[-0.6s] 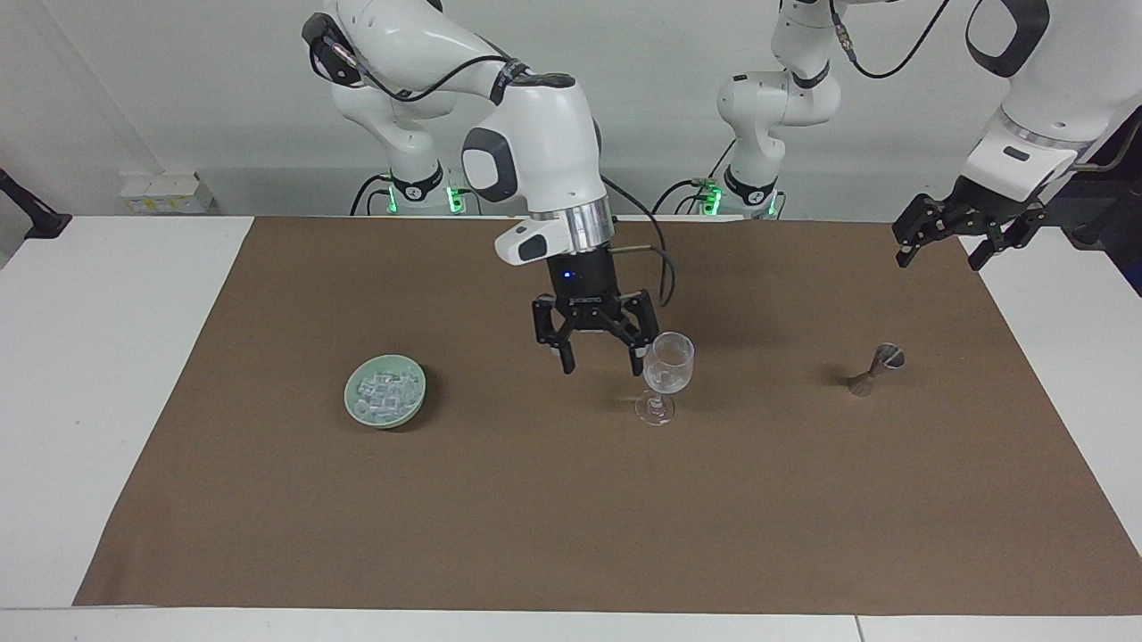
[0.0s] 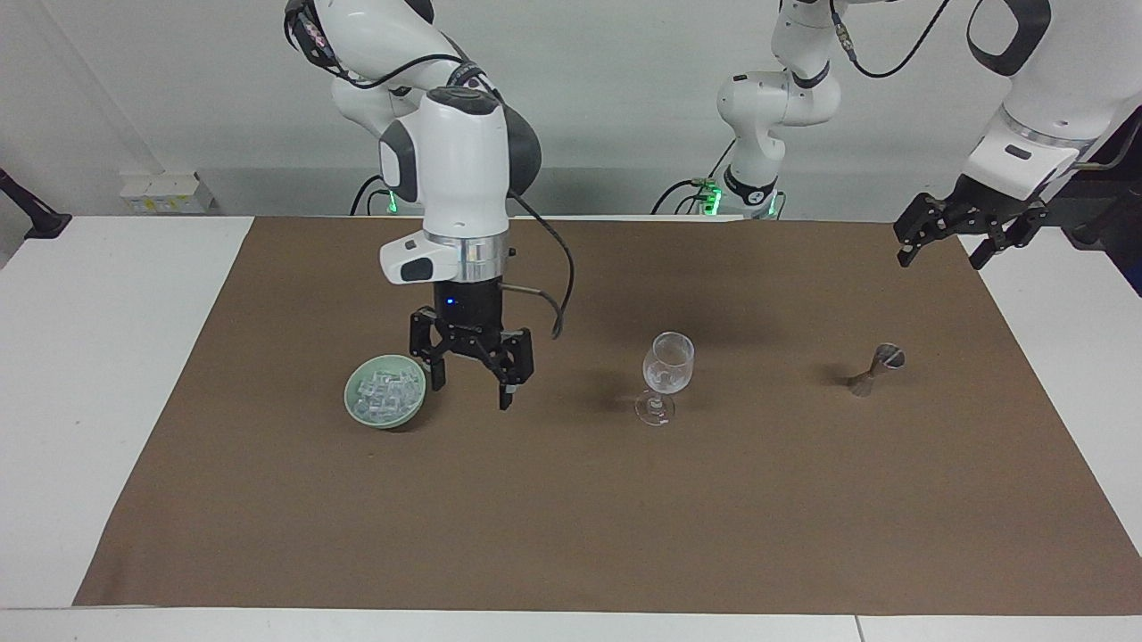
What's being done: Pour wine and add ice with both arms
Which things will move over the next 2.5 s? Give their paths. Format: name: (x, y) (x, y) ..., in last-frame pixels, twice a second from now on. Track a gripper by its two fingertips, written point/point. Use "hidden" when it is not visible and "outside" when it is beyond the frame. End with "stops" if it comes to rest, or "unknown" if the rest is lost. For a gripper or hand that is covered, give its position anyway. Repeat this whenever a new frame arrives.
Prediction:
robot's right gripper: (421, 387)/(483, 405) (318, 308)/(382, 325) (253, 224)/(320, 238) (209, 200)/(276, 208) (219, 200)/(285, 208) (231, 209)/(297, 214)

